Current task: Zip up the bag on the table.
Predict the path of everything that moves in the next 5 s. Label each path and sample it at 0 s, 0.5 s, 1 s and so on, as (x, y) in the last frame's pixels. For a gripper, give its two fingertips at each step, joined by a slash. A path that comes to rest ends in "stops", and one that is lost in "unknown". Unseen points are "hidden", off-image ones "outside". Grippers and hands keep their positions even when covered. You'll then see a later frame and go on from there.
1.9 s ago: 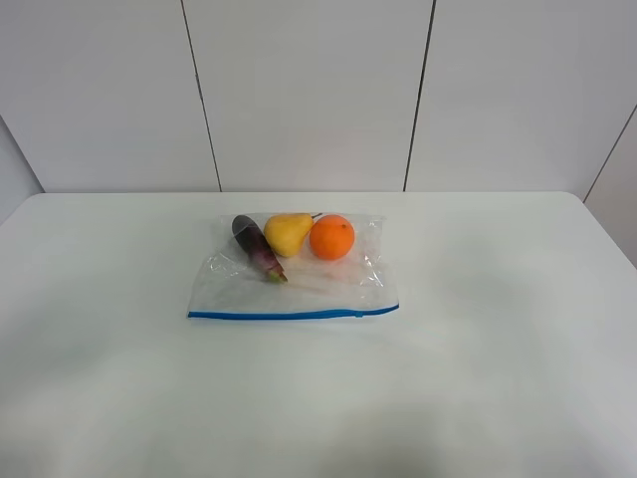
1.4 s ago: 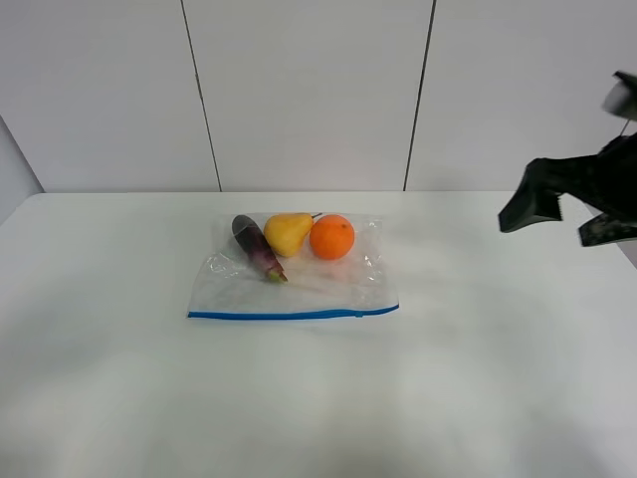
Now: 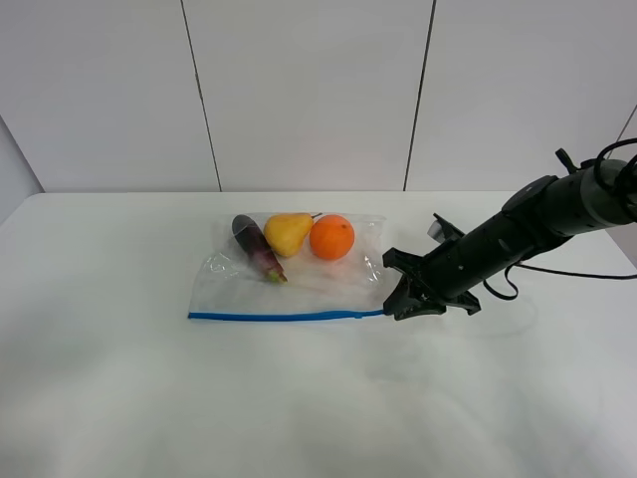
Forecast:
clear zip bag with blue zipper and produce: (294, 266) (293, 267) (288, 252) (281, 226) stops
left gripper: outside outside outside outside outside outside outside (161, 136)/(189, 214) (265, 174)/(284, 240) (322, 194)/(328, 250) (333, 209)/(333, 246)
right gripper: (384, 311)/(395, 318) (387, 312)/(392, 318) (376, 280)/(381, 286) (364, 236)/(368, 242) (362, 228)/(366, 234) stops

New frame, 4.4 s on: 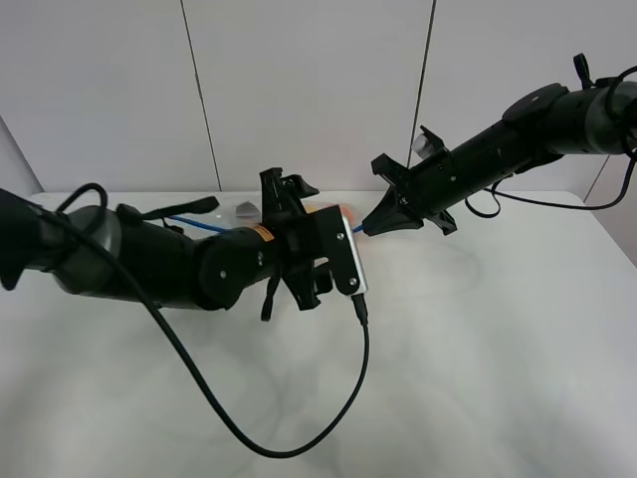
left gripper: (318, 191)/(326, 251) (333, 206)/(333, 247) (334, 219)/(333, 239) (333, 227)/(332, 234) (323, 229)/(322, 236) (253, 207)/(254, 213) (208, 197)/(211, 203) (182, 193)/(187, 200) (158, 176)/(189, 210) (91, 171)/(150, 217) (100, 188)/(151, 214)

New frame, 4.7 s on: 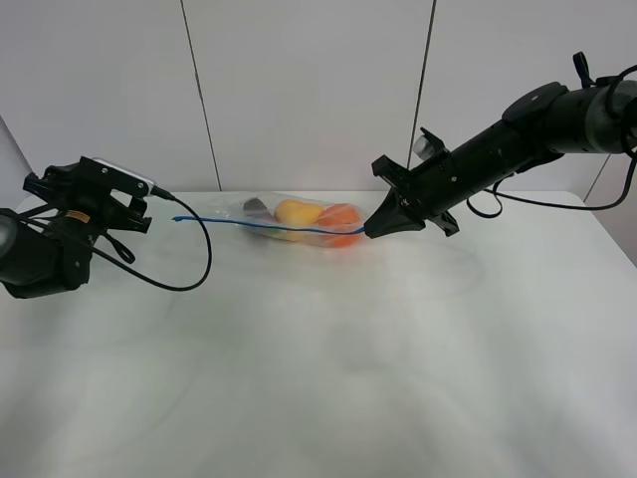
clear zip bag with blue zipper and produce: (283, 219) (283, 220) (283, 220) (283, 220) (283, 221) (283, 221) (283, 221) (283, 221) (283, 221) (283, 221) (282, 238)
left gripper: (82, 169)/(148, 207) (110, 198)/(153, 218) (109, 223)/(151, 229) (64, 246)/(130, 245) (25, 274)/(101, 269) outside outside outside outside outside outside
right gripper: (364, 230)/(368, 237) (364, 230)/(368, 237) (364, 230)/(368, 237) (364, 230)/(368, 237) (364, 230)/(368, 237) (364, 230)/(368, 237) (364, 230)/(368, 237) (364, 230)/(368, 237) (364, 230)/(368, 237) (364, 230)/(368, 237) (374, 222)/(402, 229)

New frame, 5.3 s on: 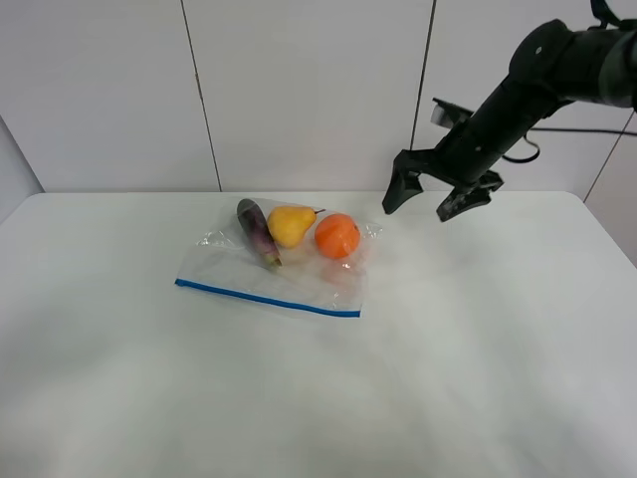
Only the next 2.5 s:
right gripper: (386, 212)/(441, 219) (479, 202)/(544, 198) (507, 250)/(571, 251) (566, 346)/(629, 354) outside outside

